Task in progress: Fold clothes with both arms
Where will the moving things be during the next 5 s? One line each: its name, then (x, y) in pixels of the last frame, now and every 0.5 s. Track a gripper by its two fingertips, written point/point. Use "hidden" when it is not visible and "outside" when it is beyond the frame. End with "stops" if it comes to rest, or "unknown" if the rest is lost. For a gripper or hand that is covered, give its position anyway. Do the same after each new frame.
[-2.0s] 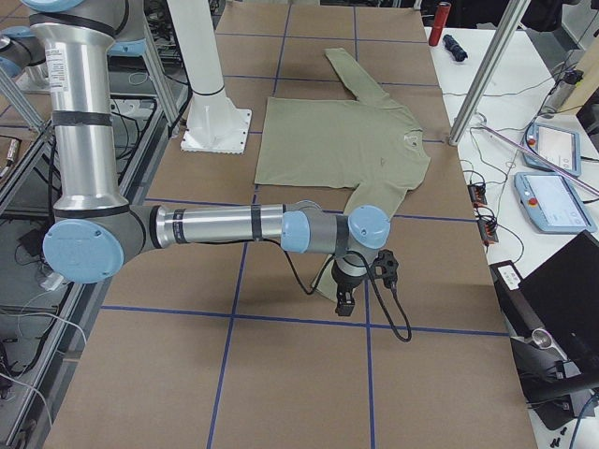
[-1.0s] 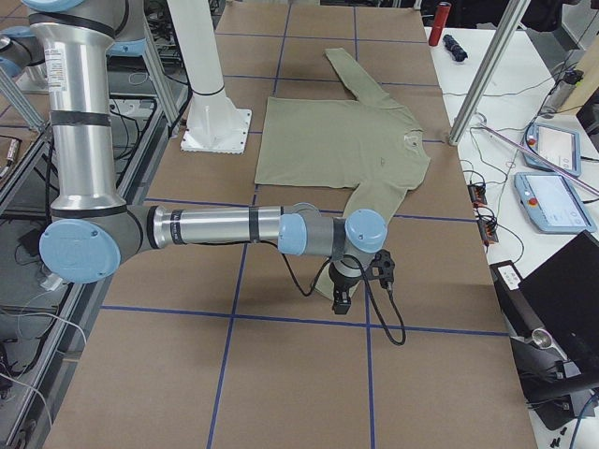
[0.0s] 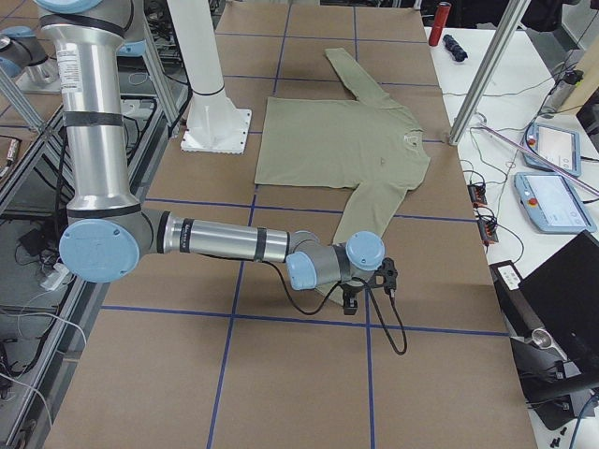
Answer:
olive green long-sleeved shirt: (347, 152) (347, 152) (347, 152) (347, 152) (347, 152) (347, 152) (347, 152) (347, 151) (347, 147) (346, 144) (344, 140)
robot's right gripper: (345, 277)/(346, 307) (346, 280)/(347, 308) (340, 283)/(340, 309) (338, 283)/(339, 306) (337, 297)/(337, 300) (339, 293)/(339, 303) (340, 296)/(340, 297) (352, 266)/(352, 266) (362, 190)/(361, 191) (371, 120)/(371, 121) (362, 93)/(362, 93)

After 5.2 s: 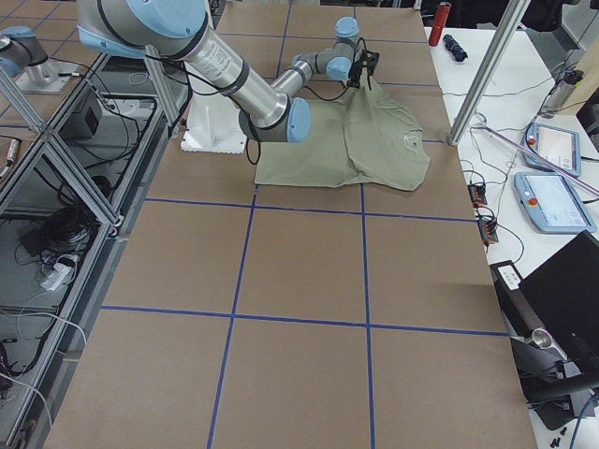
robot's left gripper: outside/(342, 3) outside/(342, 3) outside/(342, 3) (348, 4)/(341, 8) (342, 24)/(338, 28) (344, 31)/(342, 37) (345, 42)/(342, 48) (341, 47)/(339, 53) (338, 50)/(336, 55) stops
robot's right gripper: (357, 87)/(357, 88) (357, 81)/(356, 82) (362, 81)/(362, 83) (366, 69)/(361, 83) (370, 72)/(363, 91) (374, 89)/(366, 108) (372, 98)/(364, 118) (372, 100)/(364, 120) (371, 102)/(364, 121) stops

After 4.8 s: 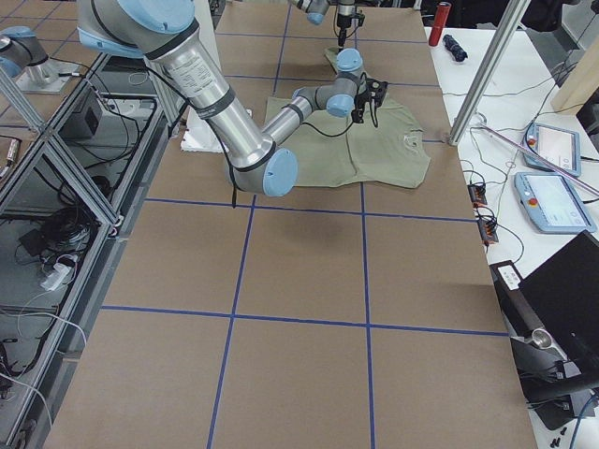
robot's left gripper: (340, 53)/(339, 55) (340, 52)/(339, 53) (346, 53)/(346, 53) (351, 77)/(352, 77) (363, 96)/(364, 96) (364, 134)/(364, 134) (365, 153)/(366, 154) (362, 160)/(366, 161) (354, 156)/(361, 158) (342, 126)/(346, 126) (336, 99)/(339, 99)
robot's right gripper: (369, 103)/(362, 122) (366, 106)/(358, 125) (366, 109)/(358, 129) (367, 139)/(361, 161) (368, 177)/(364, 200) (365, 198)/(362, 222) (364, 203)/(361, 227) (364, 202)/(361, 226) (358, 193)/(354, 217) (329, 165)/(320, 187) (299, 155)/(288, 175)

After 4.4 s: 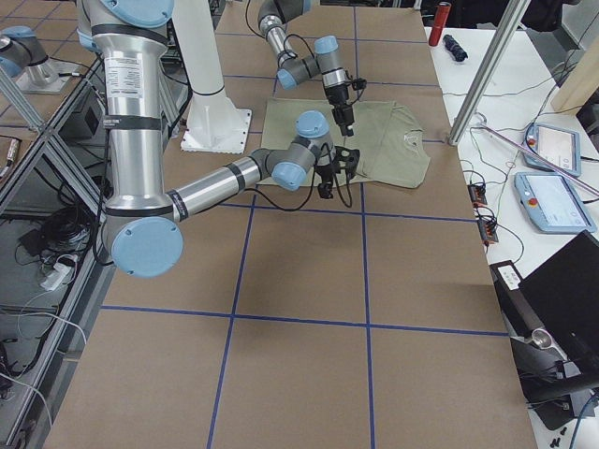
robot's left gripper: (345, 137)/(351, 137) (337, 104)/(340, 104) (336, 96)/(338, 96) (335, 97)/(338, 96) (335, 97)/(338, 96) (335, 97)/(338, 97) (335, 97)/(338, 97) (335, 97)/(338, 97) (335, 97)/(338, 97) (323, 100)/(327, 100) (297, 101)/(301, 104)
robot's right gripper: (338, 174)/(331, 197) (306, 155)/(295, 174) (287, 160)/(277, 178) (282, 164)/(272, 181) (275, 166)/(265, 182) (271, 169)/(262, 184) (267, 173)/(257, 187) (263, 175)/(256, 186) (259, 181)/(259, 182) stops

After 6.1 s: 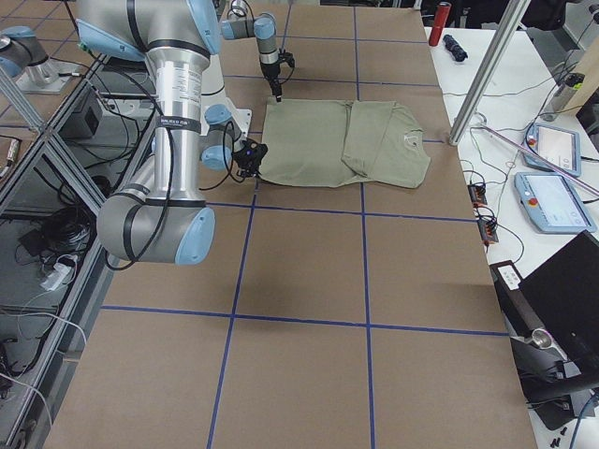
olive green long-sleeved shirt: (342, 143) (342, 143) (342, 143) (341, 143) (340, 142) (338, 140) (330, 137) (338, 137) (347, 138) (356, 139) (363, 139)
robot's left gripper: (275, 97)/(279, 104) (273, 97)/(277, 103) (271, 98)/(274, 104) (269, 100)/(271, 105) (269, 102)/(269, 102) (263, 92)/(264, 93) (257, 87)/(257, 87) (260, 79)/(261, 80) (297, 76)/(297, 76) (340, 75)/(340, 76) (365, 82)/(365, 82)
robot's right gripper: (259, 177)/(259, 178) (259, 177)/(258, 177) (259, 177)/(259, 177) (259, 177)/(258, 177) (259, 176)/(258, 176) (253, 167)/(253, 167) (246, 159)/(245, 159) (251, 160)/(251, 160) (286, 158)/(286, 159) (339, 154)/(339, 155) (374, 159)/(374, 160)

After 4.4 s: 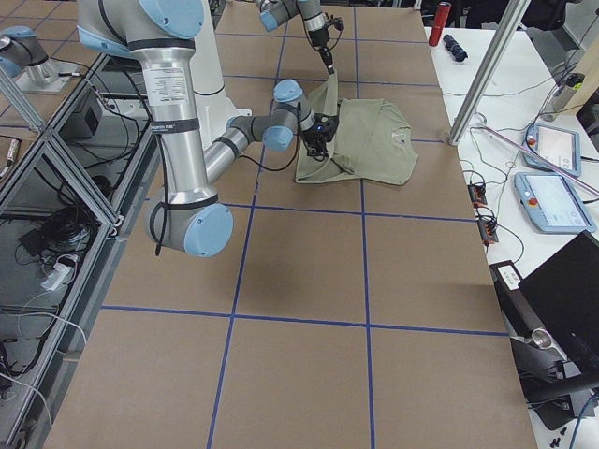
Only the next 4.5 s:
olive green long-sleeved shirt: (354, 138) (361, 139) (366, 139) stops
robot's left gripper: (331, 75)/(331, 75) (360, 80)/(360, 80) (374, 88)/(374, 88) (381, 93)/(381, 93) stops
robot's right gripper: (326, 155)/(326, 156) (367, 157)/(366, 157) (389, 166)/(389, 167) (398, 175)/(397, 176) (402, 180)/(402, 180) (403, 178)/(403, 179) (404, 178)/(404, 179) (406, 174)/(404, 177) (389, 160)/(384, 170) (351, 167)/(342, 178)

